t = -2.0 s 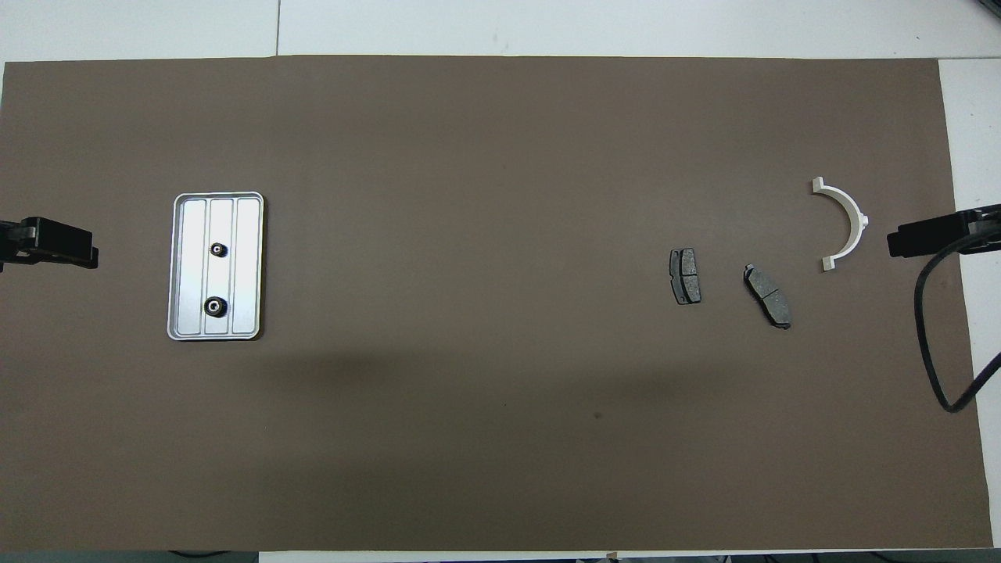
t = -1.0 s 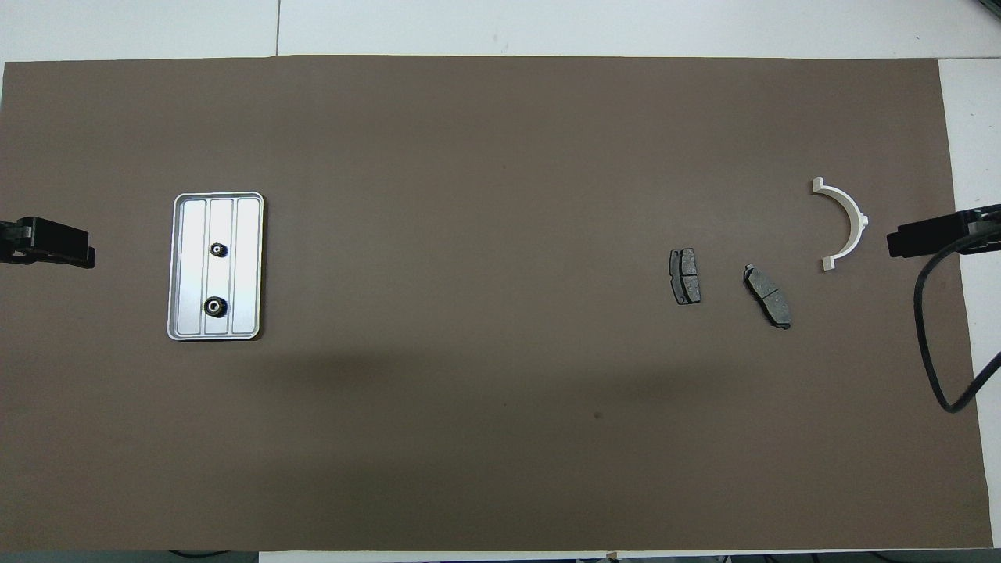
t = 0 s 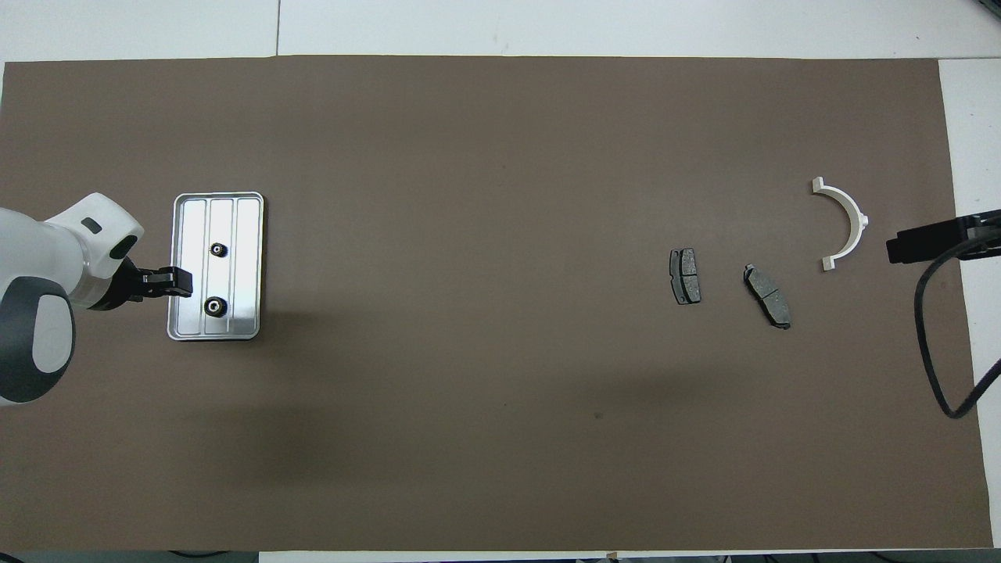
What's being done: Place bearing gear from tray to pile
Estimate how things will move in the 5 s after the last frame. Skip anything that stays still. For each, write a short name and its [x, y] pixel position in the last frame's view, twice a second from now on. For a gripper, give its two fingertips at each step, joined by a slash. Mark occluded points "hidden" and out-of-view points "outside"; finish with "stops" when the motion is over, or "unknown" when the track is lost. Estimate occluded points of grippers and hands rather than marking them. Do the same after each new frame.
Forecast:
larger black bearing gear: [216, 306] [216, 306] [216, 306] [216, 306] [216, 306] [216, 306] [231, 290] [355, 265] hidden hidden [449, 275]
robot's left gripper: [182, 285]/[136, 290] [208, 293]/[178, 299] [217, 295]/[187, 302] [221, 294]/[192, 301] [223, 296]/[194, 302] [222, 299]/[201, 304] [235, 283]/[215, 289] [381, 250]/[362, 259] [446, 259]/[429, 268] [455, 266]/[438, 275] [453, 261]/[419, 279]
robot's right gripper: [988, 238]/[896, 250] [985, 238]/[893, 251] [977, 240]/[886, 254] [969, 247]/[879, 264] [966, 250]/[879, 273] [907, 249]/[821, 263] [799, 240]/[725, 247] [721, 244]/[654, 241] [694, 243]/[631, 241] [683, 249]/[621, 241] [674, 250]/[613, 243]

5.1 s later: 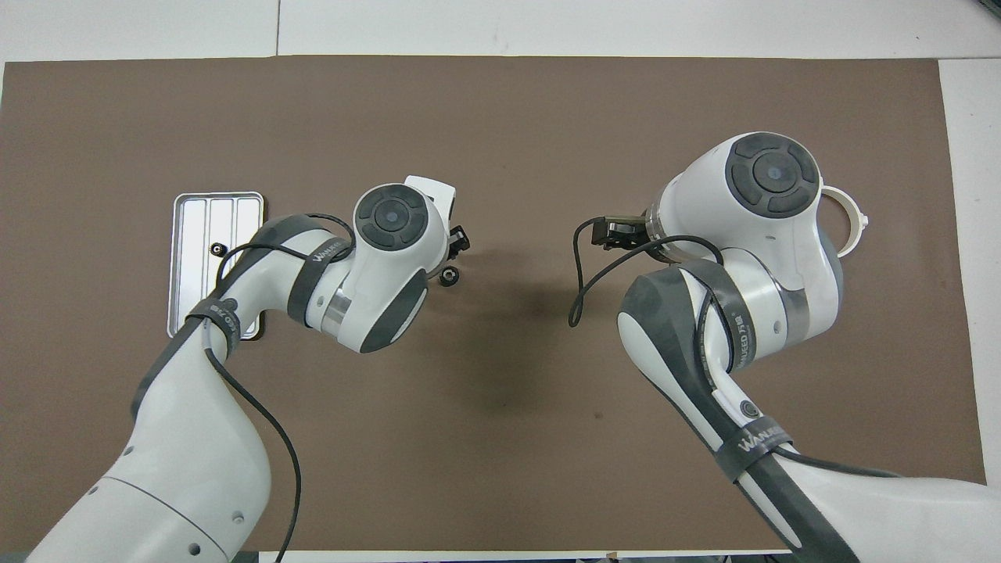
robot's left gripper: [445, 251]/[404, 274] [285, 224]/[227, 244] [216, 224]/[172, 232] [218, 225]/[188, 231] [216, 235]/[187, 241] [217, 234]/[189, 241] [223, 234]/[195, 241] [225, 238]/[197, 245] stops
robot's right gripper: [671, 249]/[609, 242] [615, 266]/[558, 250] [527, 274]/[475, 250] [490, 263]/[441, 238] [473, 278]/[424, 253] [472, 289]/[424, 266] [473, 298]/[429, 277] [464, 293]/[433, 278] [463, 289]/[433, 275] [465, 281]/[436, 266] [456, 275]/[436, 265]

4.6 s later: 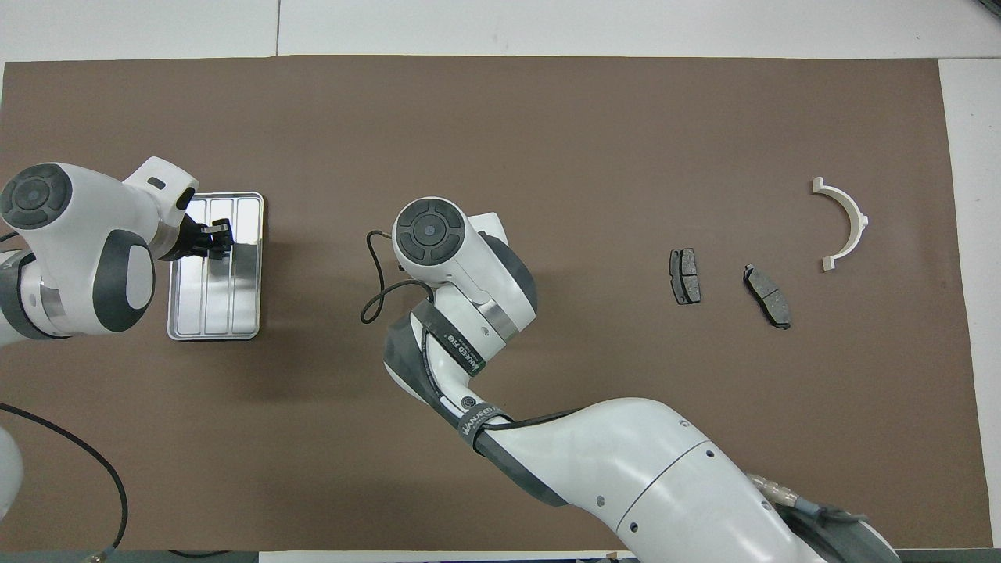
smaller black bearing gear: [219, 250] [219, 250] [219, 250] [229, 243] [293, 229] hidden hidden hidden [457, 258] stops
robot's left gripper: [224, 241]/[202, 247] [224, 239]/[202, 245] [225, 240]/[203, 246] [222, 242]/[208, 245] [308, 213]/[294, 220] [463, 250]/[450, 258] [463, 251]/[451, 258] [462, 250]/[448, 258] [422, 210]/[377, 241] [205, 198]/[133, 230] [99, 247]/[13, 270]
robot's right gripper: [462, 278]/[435, 265] [456, 276]/[436, 265] [486, 268]/[467, 260] [564, 212]/[541, 209] [694, 161]/[669, 164] [728, 154]/[705, 158] [727, 169]/[707, 173] [717, 176]/[698, 179] [723, 177]/[690, 183] [707, 191]/[647, 198] [716, 181]/[656, 197]

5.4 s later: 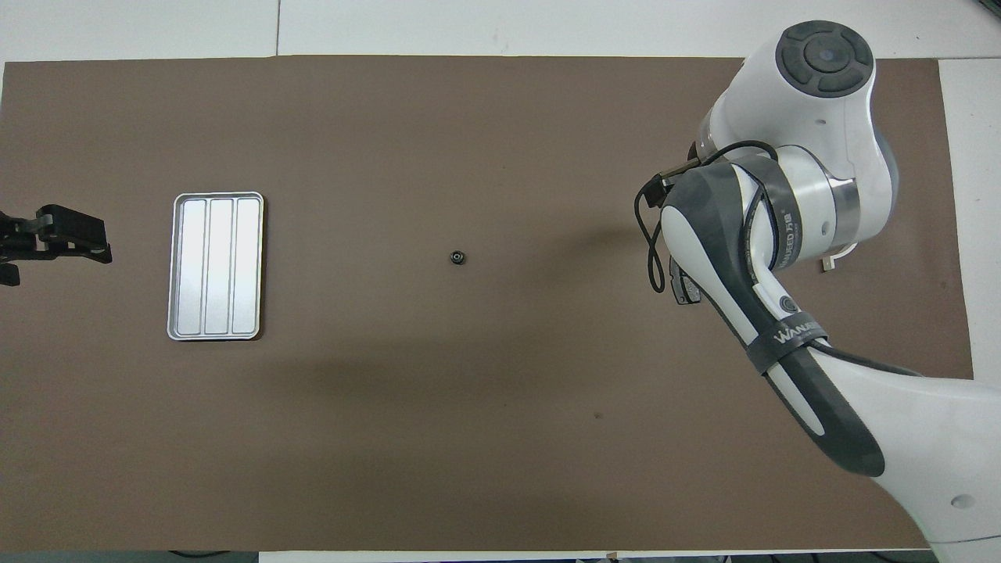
robot's right gripper: [721, 178]/[661, 199] [695, 192]/[638, 200] [575, 255]/[516, 239] [503, 269]/[454, 243] [480, 277]/[435, 249] [483, 270]/[438, 243] [480, 269]/[443, 247] [465, 259]/[451, 251] [476, 258]/[464, 251] [569, 214]/[553, 210] [729, 163]/[710, 163]

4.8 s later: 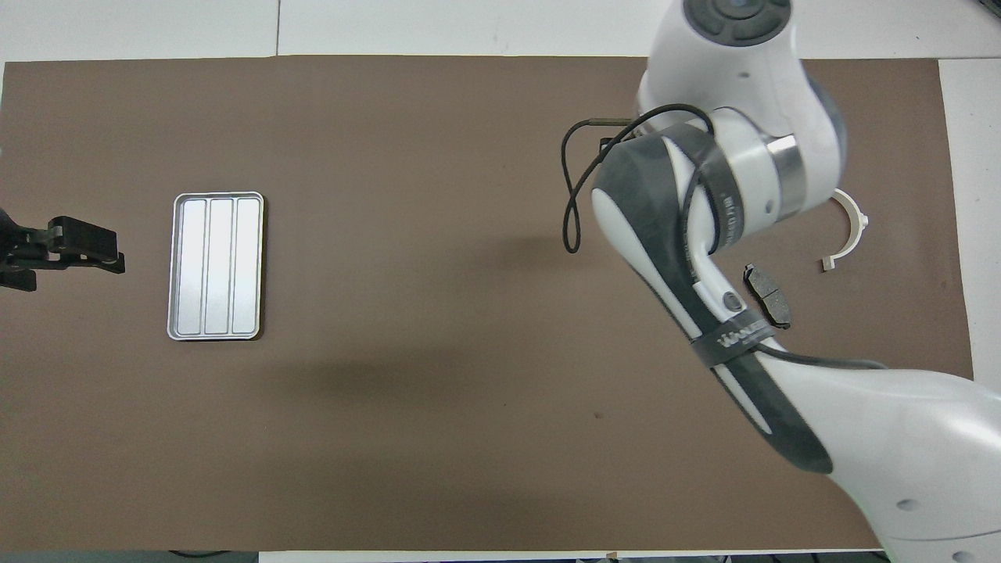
robot's right gripper: [652, 182]/[634, 180] [774, 156]/[757, 158] [786, 171]/[771, 173] [771, 175]/[756, 177] [768, 176]/[754, 178] [786, 171]/[737, 178] [834, 157]/[769, 167] [892, 171]/[812, 185] [928, 200]/[841, 213] [950, 219]/[864, 226] [954, 220]/[866, 228]

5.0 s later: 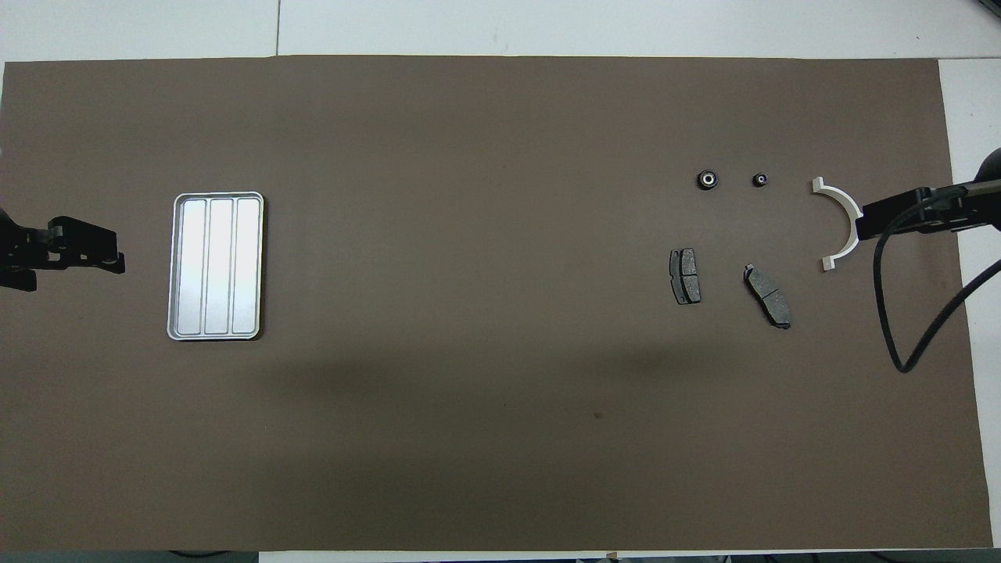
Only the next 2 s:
robot's right gripper: [952, 220]/[865, 228] [960, 220]/[871, 229] [965, 223]/[874, 233] [973, 225]/[882, 234] [971, 230]/[881, 239]

